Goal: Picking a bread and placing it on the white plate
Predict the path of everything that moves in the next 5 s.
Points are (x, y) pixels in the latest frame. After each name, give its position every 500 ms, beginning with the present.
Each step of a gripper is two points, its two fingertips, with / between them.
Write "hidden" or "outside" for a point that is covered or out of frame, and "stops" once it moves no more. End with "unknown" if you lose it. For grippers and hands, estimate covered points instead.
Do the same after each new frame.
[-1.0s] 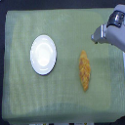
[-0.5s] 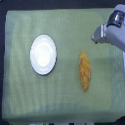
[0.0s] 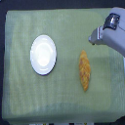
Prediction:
golden oblong bread: (85, 71) (85, 71) (85, 71) (85, 71) (85, 71) (86, 72) (86, 69) (86, 68) (85, 58) (75, 50) (57, 51)
gray robot gripper: (93, 45)/(109, 46) (86, 52)/(101, 53) (81, 60)/(96, 61) (79, 64)/(93, 65) (79, 65)/(93, 66) (80, 65)/(92, 66) (80, 62)/(92, 63) (81, 62)/(91, 62) (81, 51)/(91, 51) (70, 42)/(80, 42) (52, 42)/(62, 43)

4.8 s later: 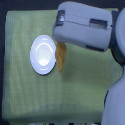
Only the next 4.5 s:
golden oblong bread: (61, 50) (51, 53) (43, 55) (43, 55) (43, 56) stops
gray robot gripper: (56, 41)/(67, 42) (46, 44)/(56, 45) (38, 47)/(48, 48) (38, 47)/(48, 48) (37, 48)/(49, 48) (38, 42)/(53, 43) (42, 33)/(59, 34) (47, 23)/(64, 25) (69, 23)/(86, 25) (93, 26)/(110, 28)

